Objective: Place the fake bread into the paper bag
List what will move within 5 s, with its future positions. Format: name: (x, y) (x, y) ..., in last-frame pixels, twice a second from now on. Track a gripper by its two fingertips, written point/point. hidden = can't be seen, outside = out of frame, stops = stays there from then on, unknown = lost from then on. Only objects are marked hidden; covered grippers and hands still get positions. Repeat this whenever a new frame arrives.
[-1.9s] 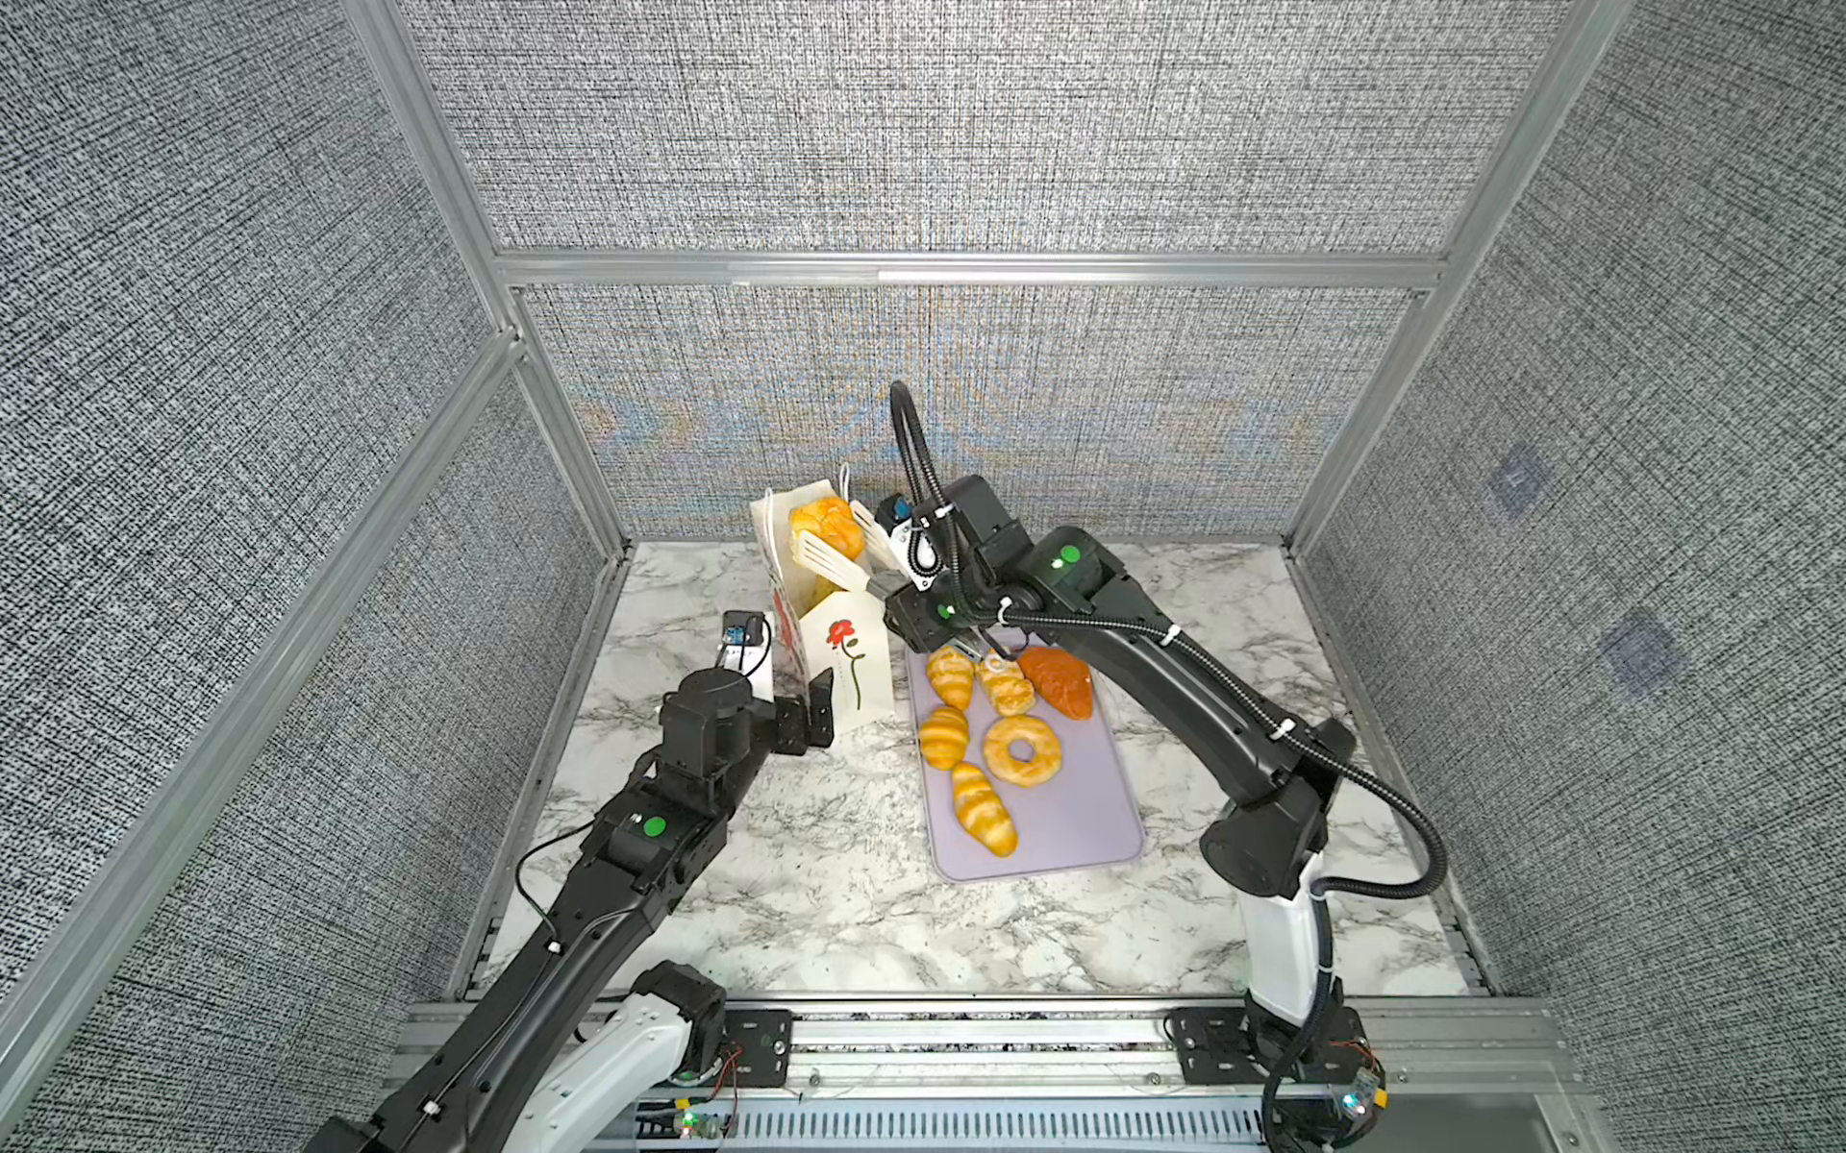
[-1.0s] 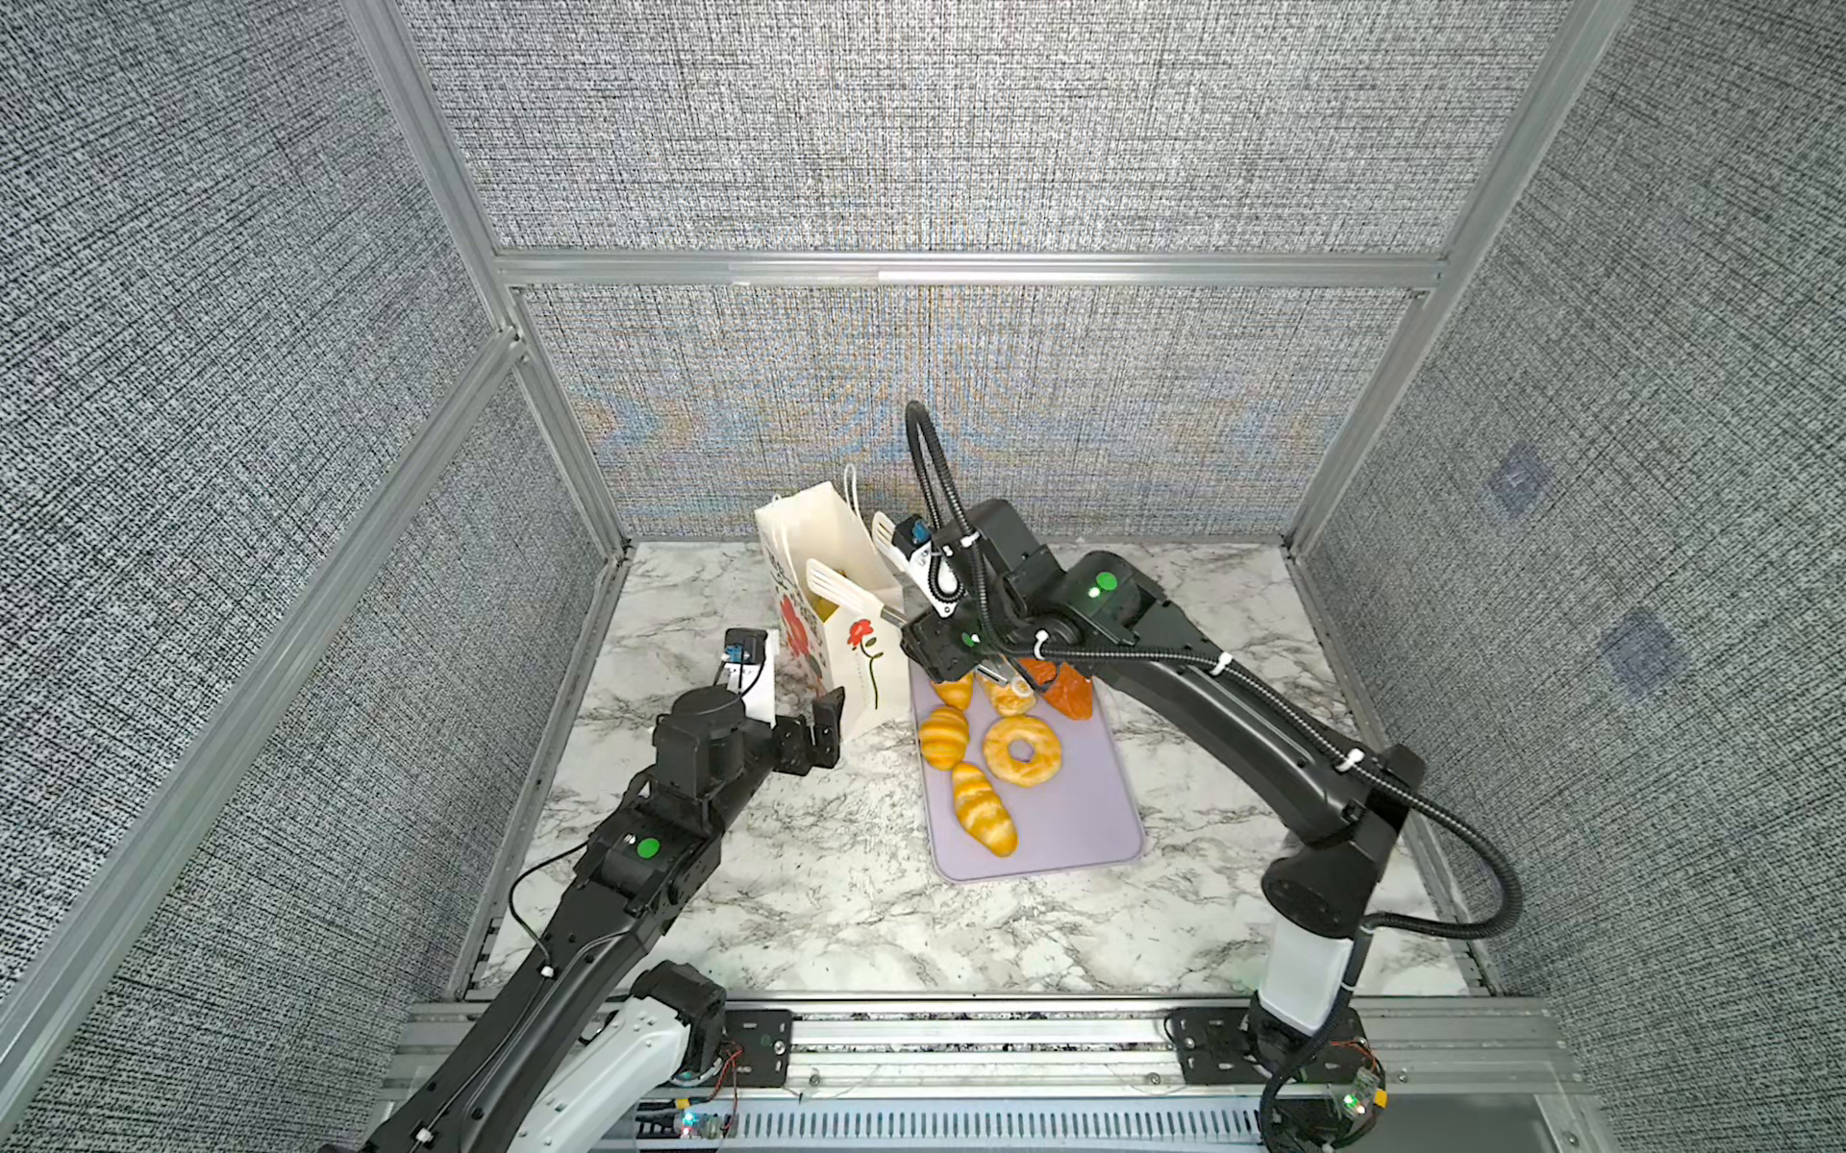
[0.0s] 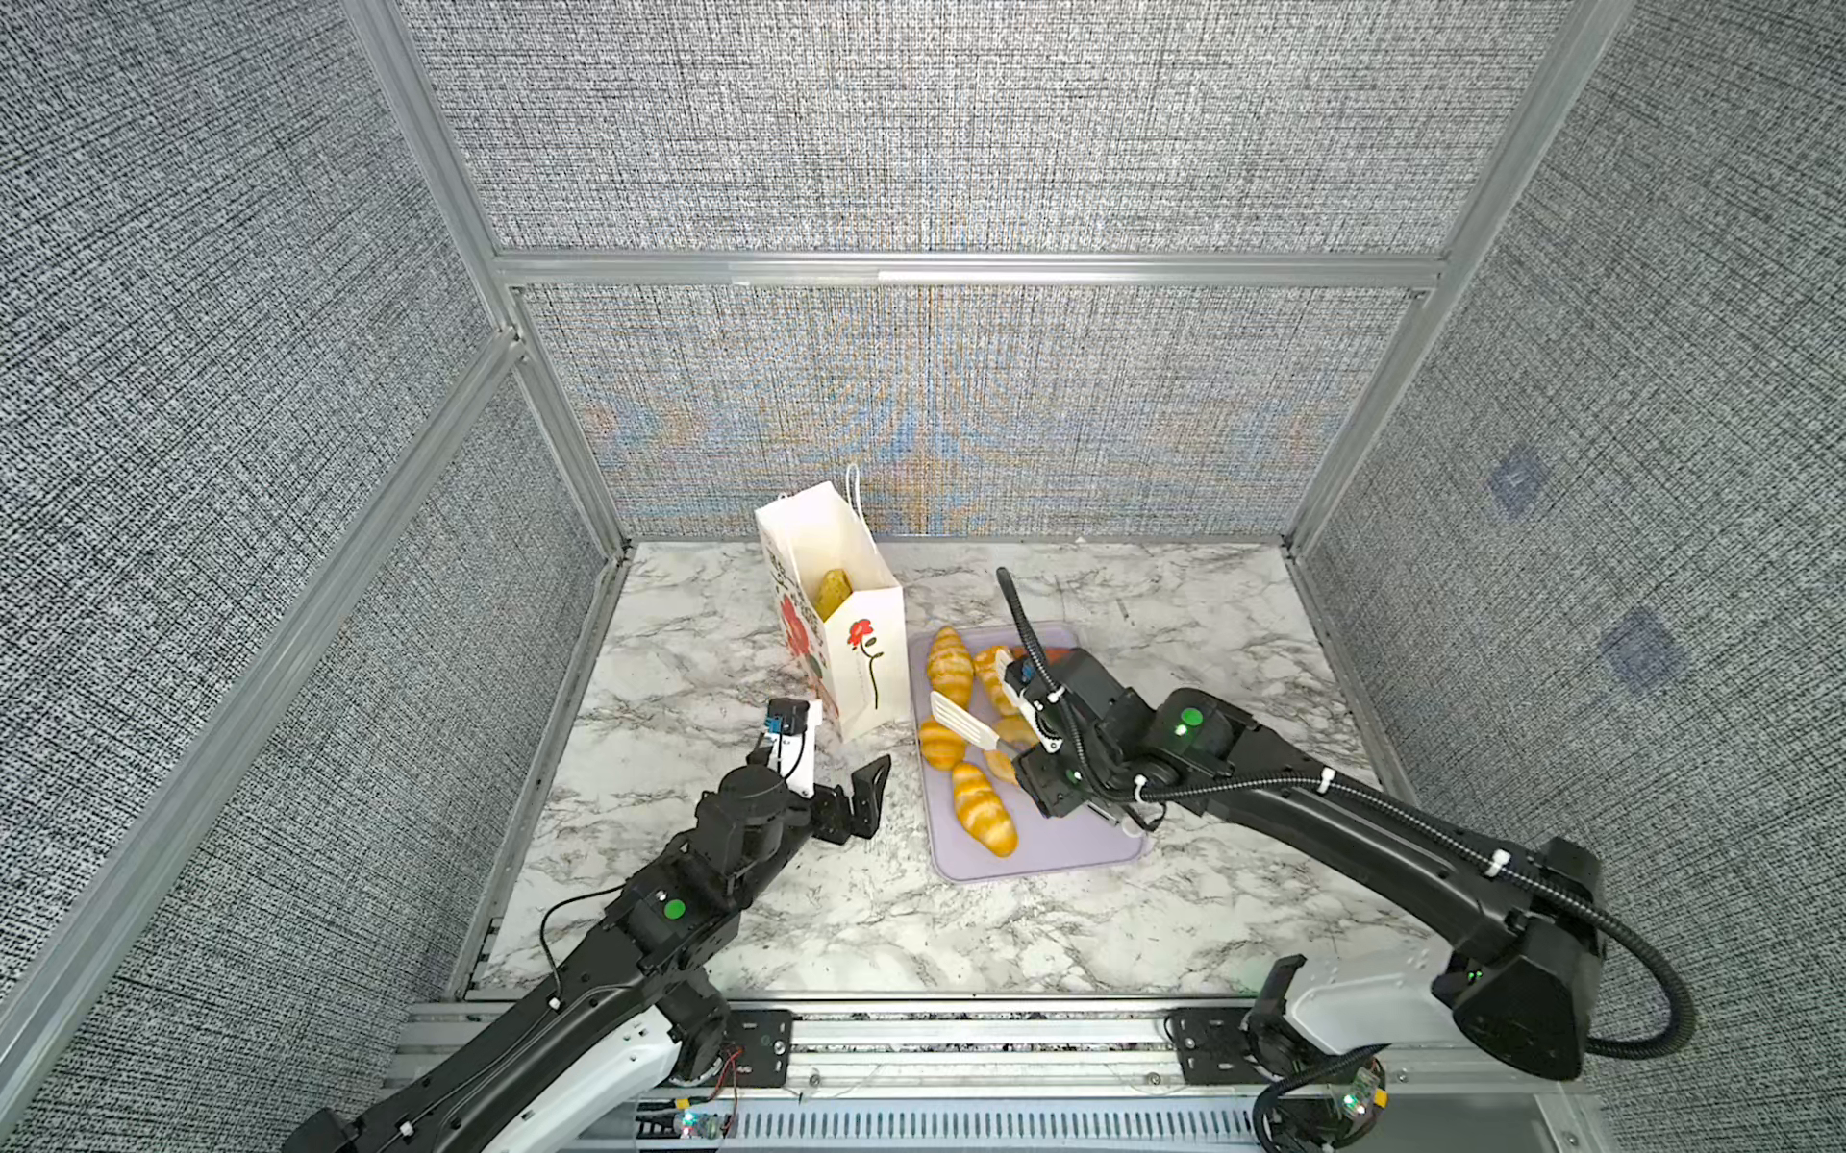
long striped bread loaf: (984, 810) (984, 810) (984, 810) (984, 809) (984, 806) (982, 795) (979, 771) (967, 732) (945, 673) (914, 604) (855, 547)
left gripper: (759, 747)/(888, 758) (775, 773)/(905, 785) (788, 794)/(918, 808) (791, 805)/(922, 818) (785, 809)/(917, 820) (782, 803)/(912, 814) (782, 792)/(914, 803) (771, 782)/(909, 788) (765, 752)/(903, 755) (745, 712)/(881, 709) (724, 693)/(856, 688)
right gripper: (932, 698)/(1004, 654) (950, 764)/(1013, 737) (959, 807)/(1015, 779) (960, 815)/(1006, 786) (961, 811)/(1000, 783) (957, 799)/(998, 773) (955, 779)/(998, 751) (949, 741)/(987, 715) (930, 681)/(965, 655) (899, 615)/(936, 587) (842, 559)/(880, 534)

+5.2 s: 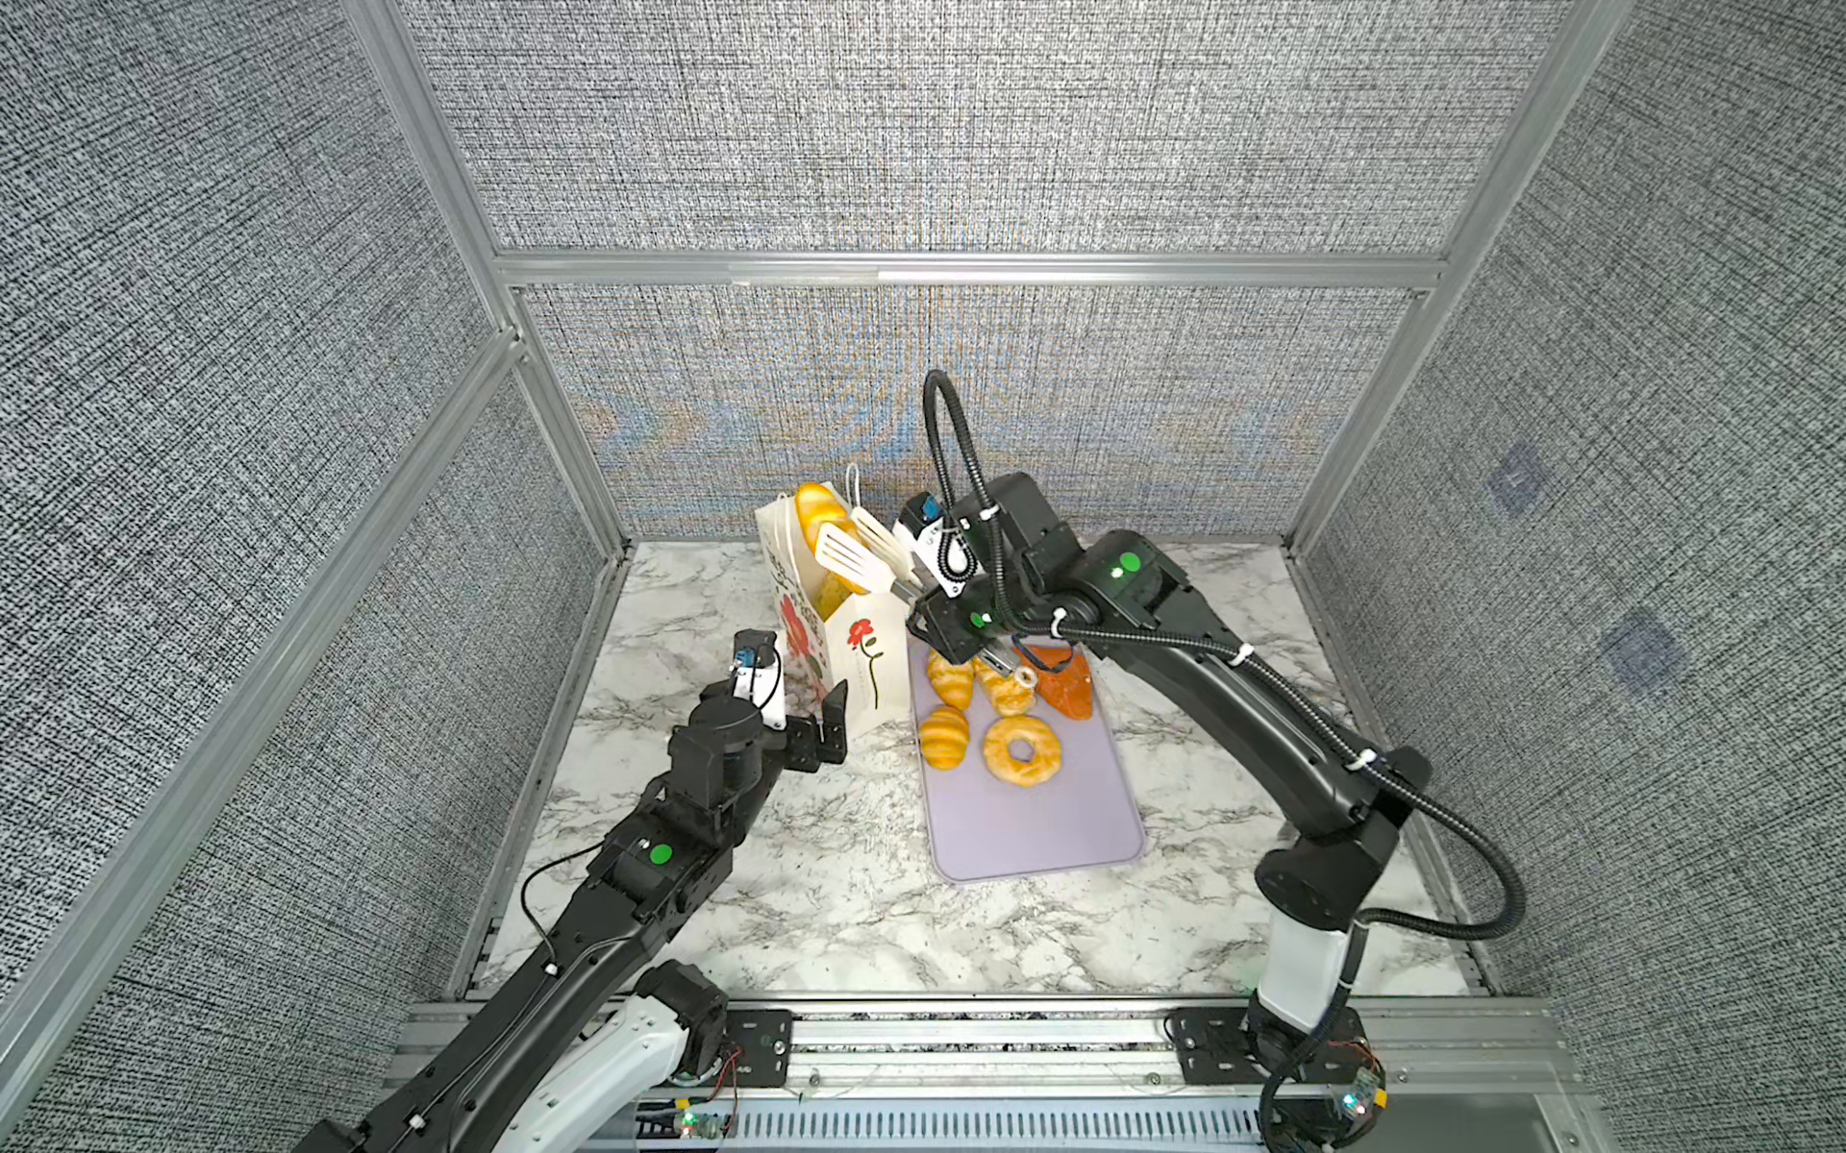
left gripper: (715, 686)/(845, 680) (712, 680)/(834, 676) (717, 683)/(838, 680) (732, 694)/(856, 694) (750, 707)/(877, 712) (767, 720)/(898, 730) (787, 738)/(915, 754) (809, 757)/(931, 779) (822, 760)/(942, 785) stops
right gripper: (819, 536)/(857, 513) (816, 517)/(854, 495) (802, 526)/(858, 494) (838, 561)/(898, 526) (887, 603)/(945, 567) (941, 654)/(995, 621) (967, 706)/(1017, 676) (976, 745)/(1028, 713) (978, 754)/(1028, 722) (977, 756)/(1025, 724) (972, 755)/(1012, 726)

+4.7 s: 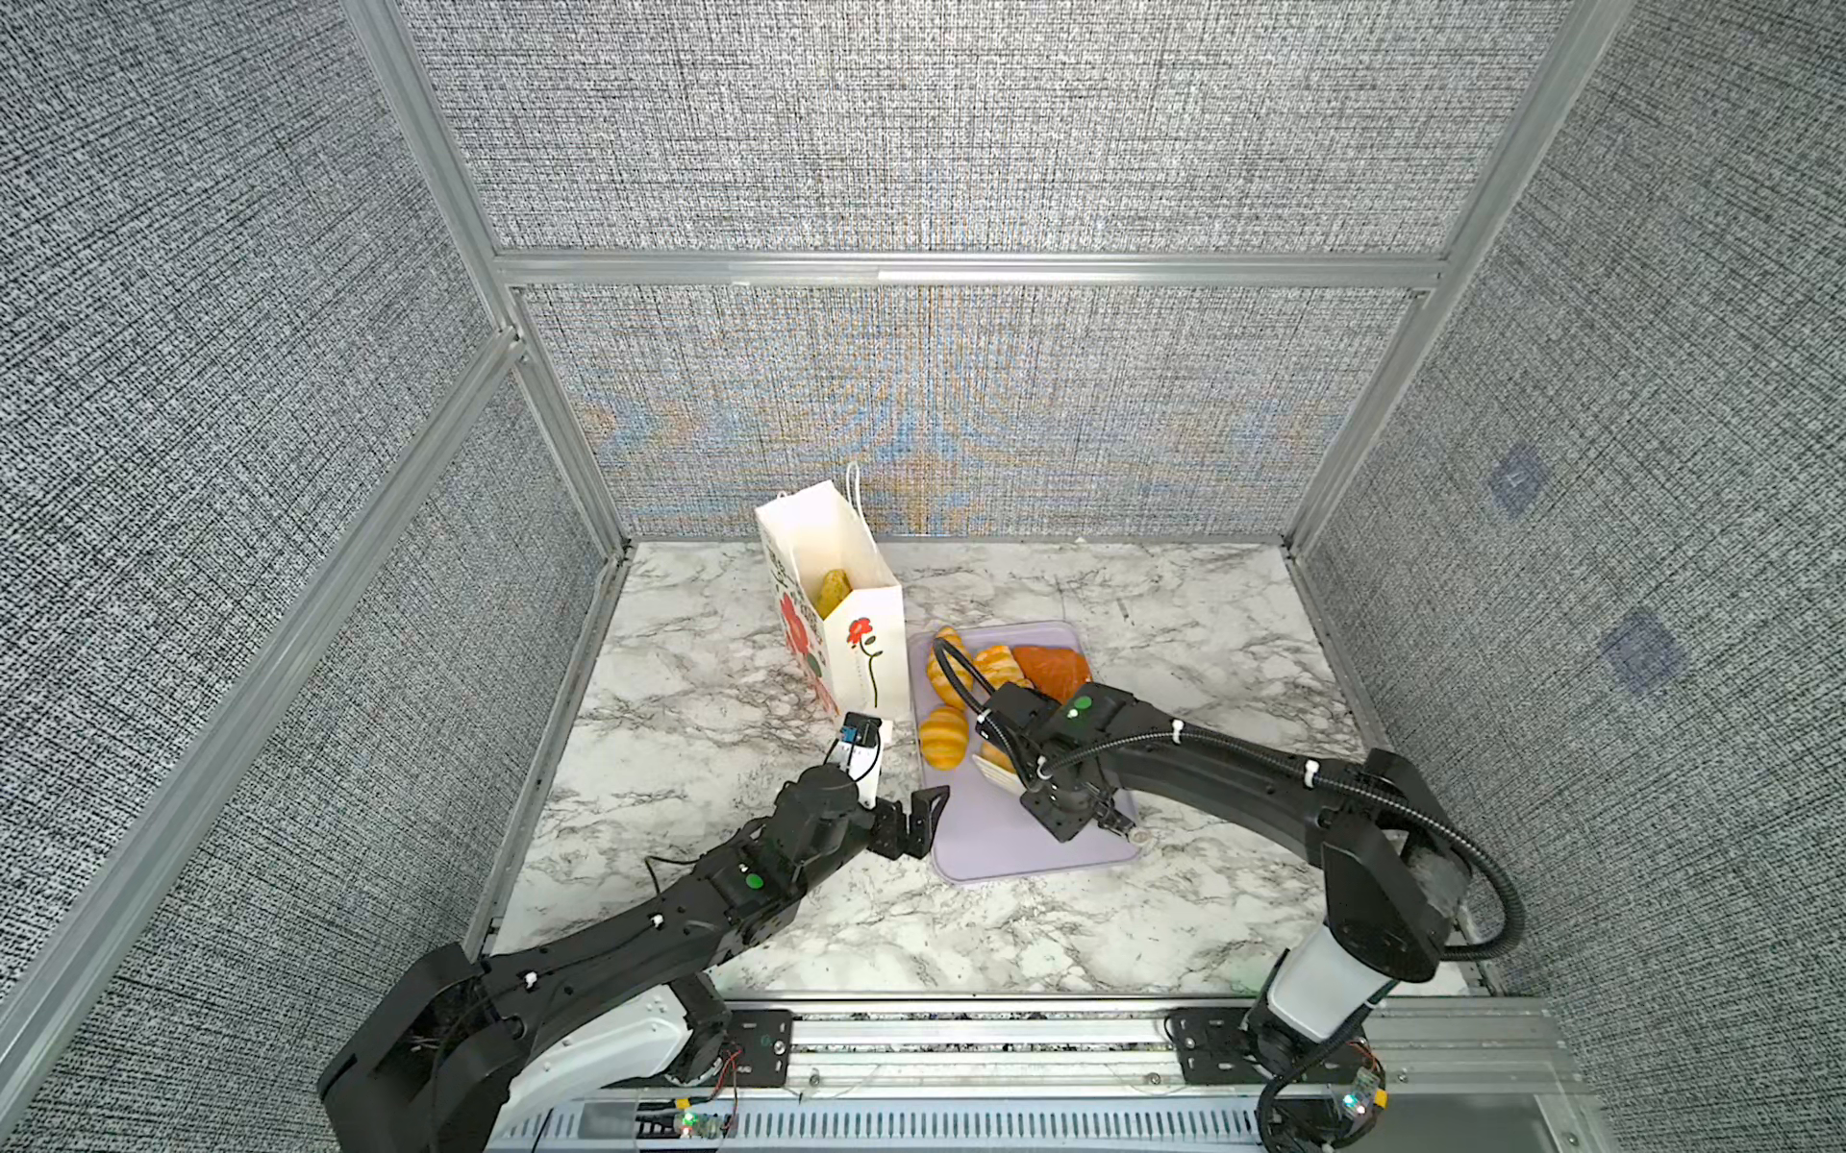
ring-shaped bread: (1018, 747) hidden hidden hidden hidden (1004, 709) (993, 685) (969, 641) (932, 586) (875, 555) (823, 538)
left gripper: (831, 758)/(949, 787) (831, 758)/(949, 787) (824, 758)/(944, 782) (815, 760)/(939, 781) (810, 761)/(934, 781) (802, 755)/(930, 773) (796, 738)/(925, 756) (778, 715)/(909, 728) (739, 687)/(874, 687) (711, 686)/(847, 682) (688, 693)/(823, 687)
right gripper: (975, 758)/(1021, 726) (970, 753)/(1007, 726) (969, 750)/(1001, 726) (969, 747)/(1001, 724) (972, 739)/(1004, 717) (972, 720)/(1002, 699) (962, 686)/(990, 668) (939, 641)/(964, 626) (905, 590)/(928, 576) (851, 559)/(873, 545) (800, 540)/(821, 525)

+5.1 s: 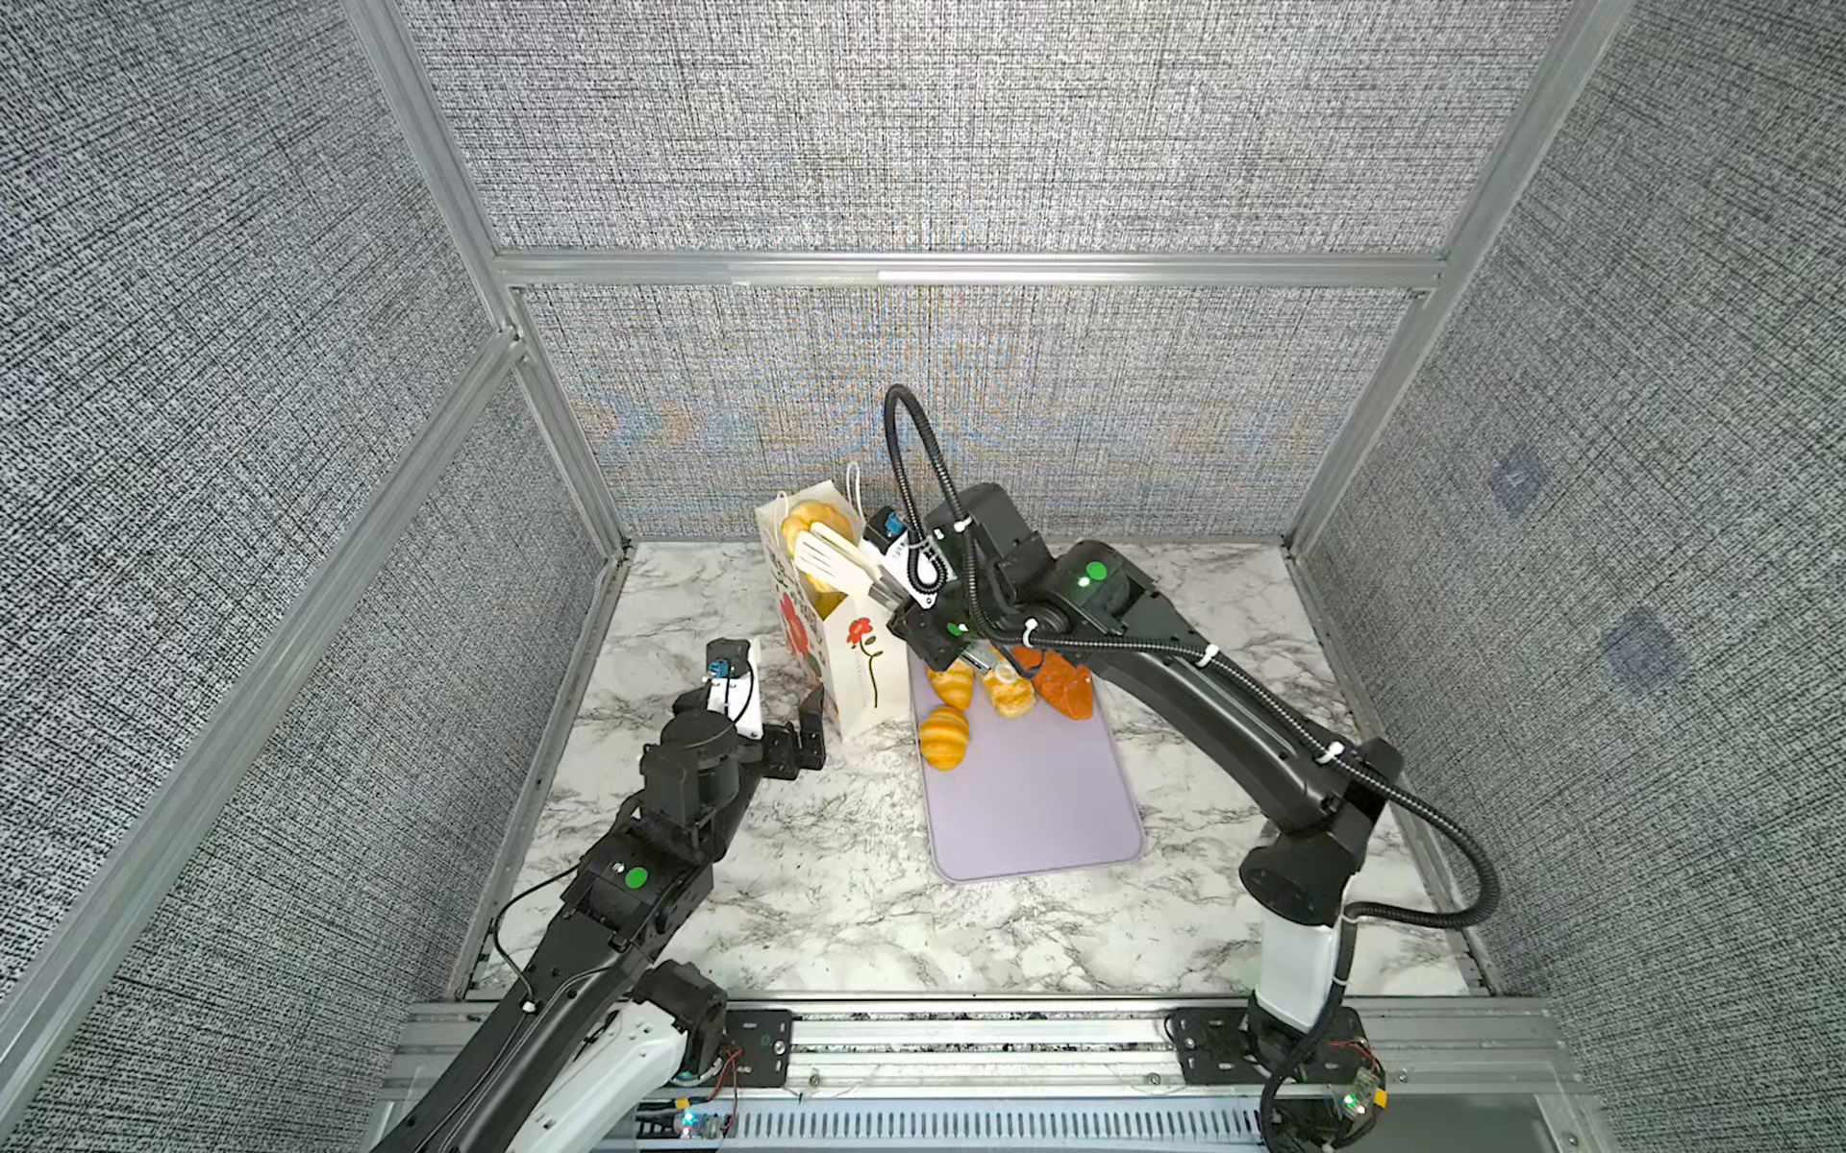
ring-shaped bread: (819, 539) (828, 542) (830, 551) (834, 582) hidden hidden hidden hidden hidden hidden hidden
left gripper: (684, 695)/(819, 689) (687, 695)/(819, 689) (700, 691)/(831, 686) (703, 695)/(838, 689) (708, 703)/(847, 696) (727, 700)/(865, 700) (753, 721)/(883, 724) stops
right gripper: (796, 542)/(816, 525) (805, 545)/(825, 527) (801, 540)/(828, 521) (802, 552)/(846, 520) (827, 559)/(885, 517) (877, 574)/(934, 527) (923, 617)/(981, 579) (920, 721)/(978, 686) (920, 735)/(973, 705) (945, 752)/(984, 721) (938, 751)/(980, 719)

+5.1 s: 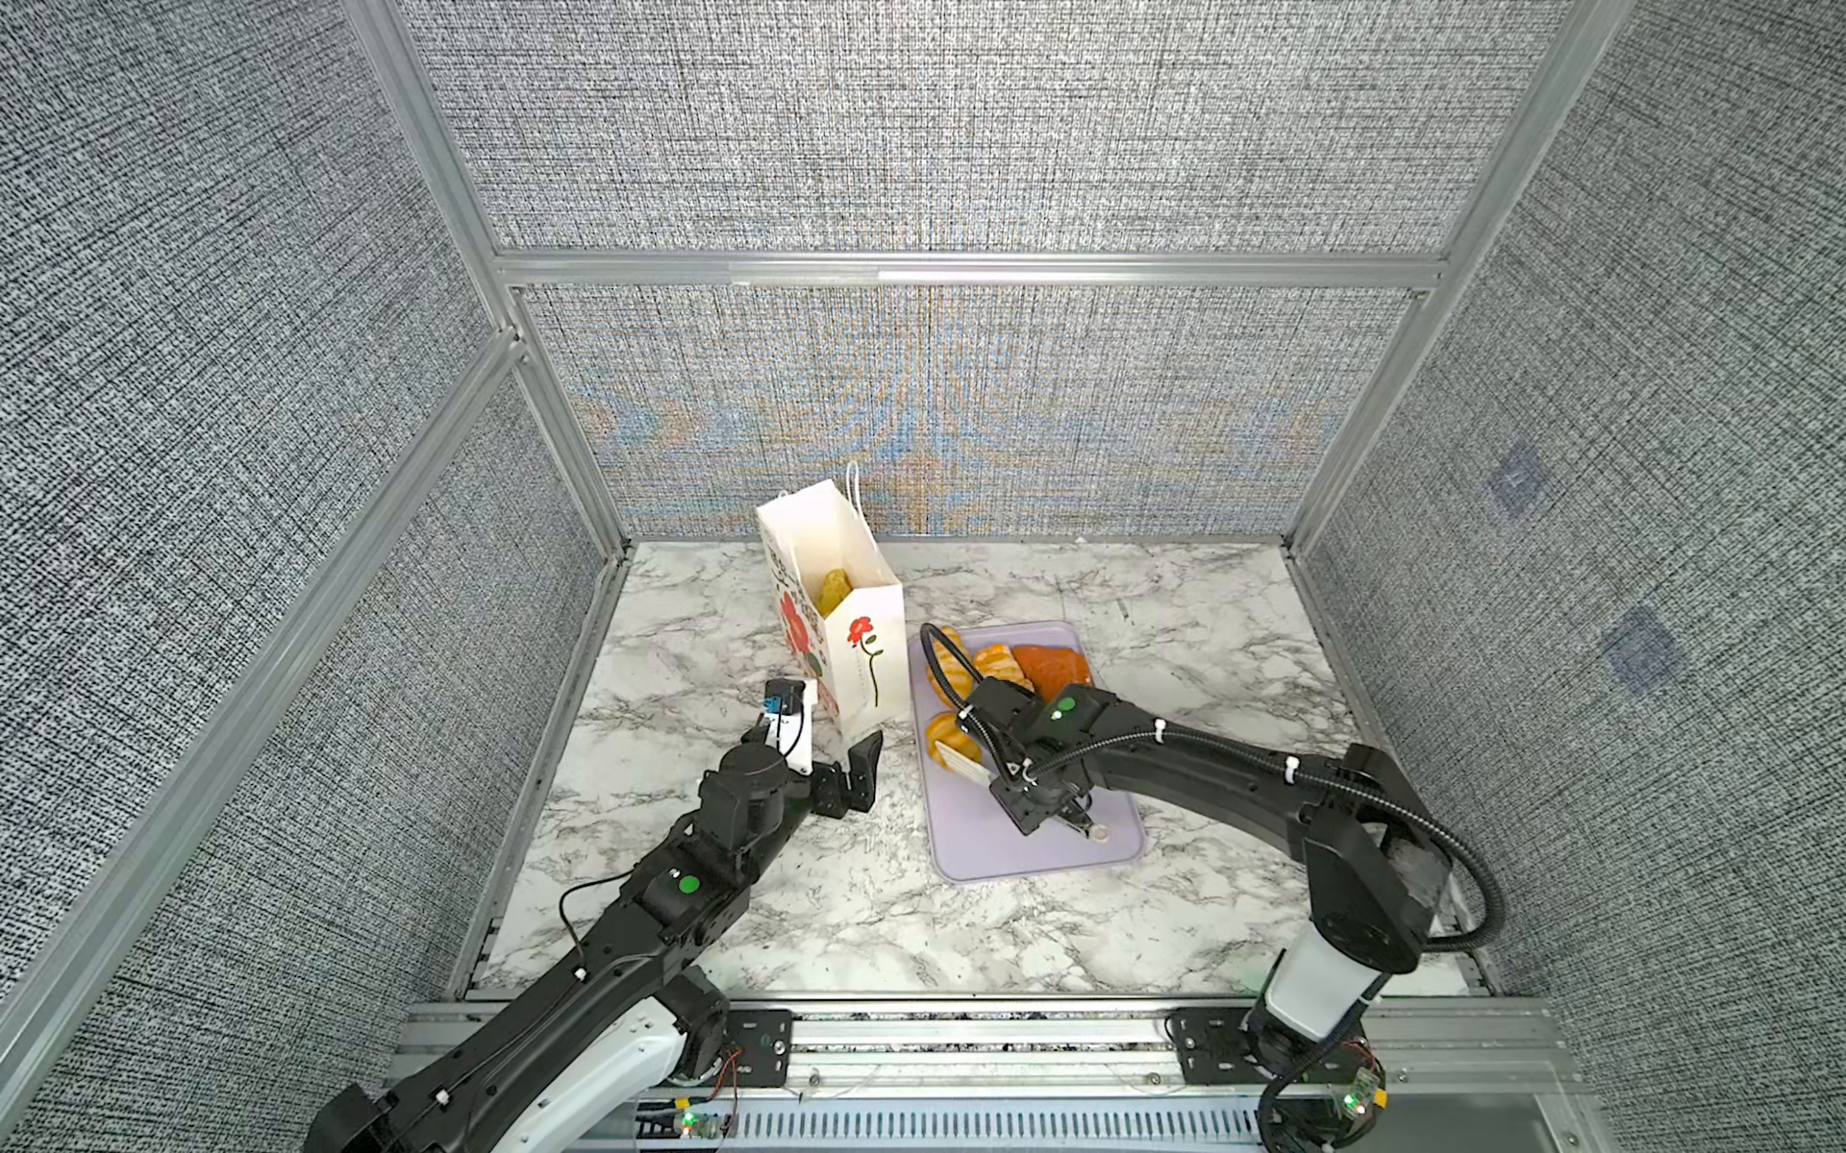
short striped bread roll: (955, 738) (952, 736) (953, 734) (954, 733) (958, 725) (954, 710) (945, 688) (942, 661) (946, 639) (927, 602) (872, 556)
left gripper: (753, 729)/(880, 732) (753, 732)/(880, 735) (755, 733)/(882, 737) (757, 735)/(884, 740) (759, 735)/(889, 743) (761, 732)/(891, 737) (759, 725)/(889, 731) (756, 717)/(886, 720) (756, 704)/(888, 710) (748, 687)/(883, 693) (729, 669)/(859, 666)
right gripper: (934, 749)/(978, 718) (925, 742)/(971, 713) (926, 740)/(970, 712) (930, 738)/(972, 712) (931, 731)/(975, 705) (926, 719)/(972, 690) (919, 696)/(965, 668) (914, 670)/(962, 641) (920, 647)/(966, 618) (907, 611)/(953, 579) (853, 568)/(898, 536)

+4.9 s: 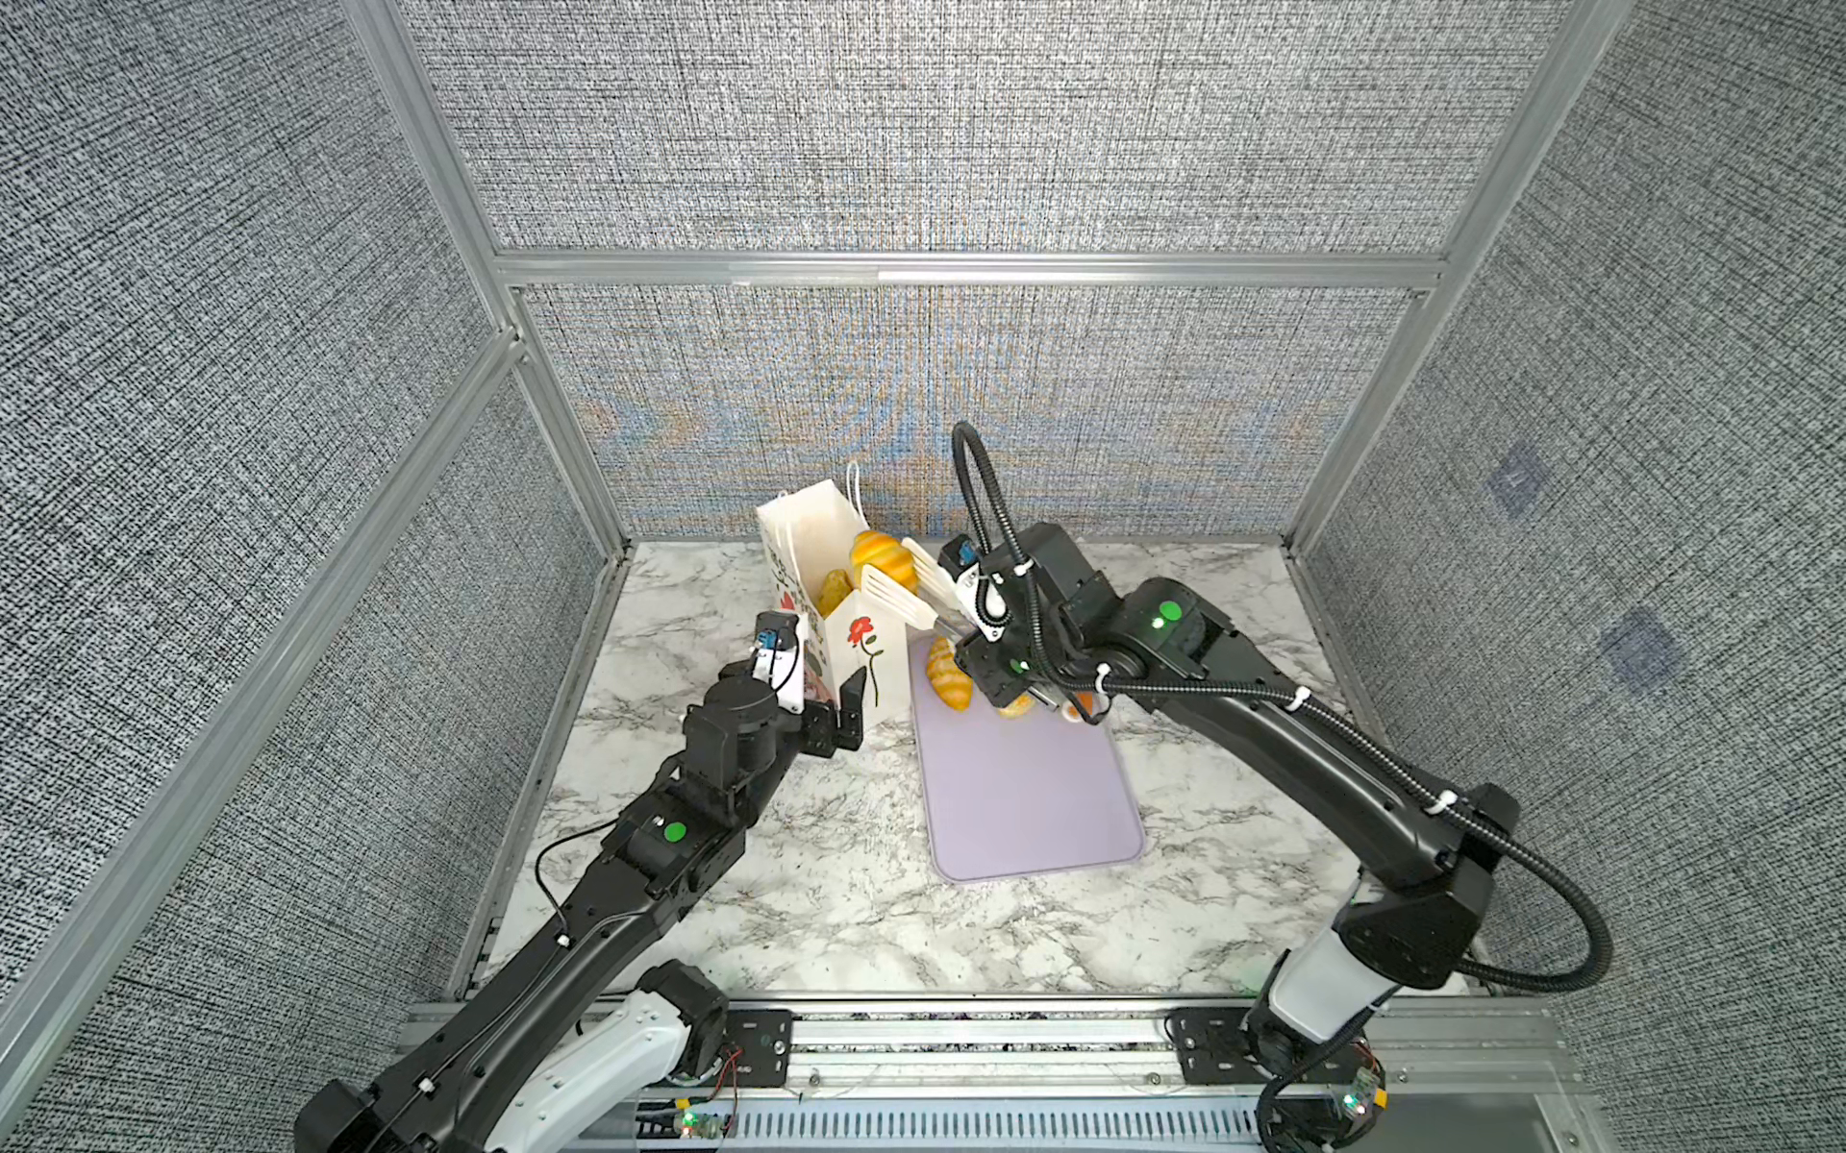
short striped bread roll: (883, 562) (831, 533) (822, 527) hidden hidden hidden hidden hidden hidden hidden hidden
left gripper: (733, 669)/(865, 666) (712, 672)/(834, 666) (707, 680)/(828, 675) (709, 680)/(833, 677) (710, 685)/(844, 688) (727, 692)/(865, 698) (767, 703)/(900, 715) (788, 712)/(914, 726) (797, 716)/(922, 730) stops
right gripper: (862, 574)/(909, 542) (813, 545)/(857, 513) (802, 536)/(848, 507) (799, 546)/(860, 507) (827, 546)/(892, 502) (880, 565)/(955, 519) (946, 602)/(1021, 565) (984, 663)/(1053, 634) (984, 684)/(1055, 655) (989, 695)/(1054, 665) (998, 703)/(1056, 672)

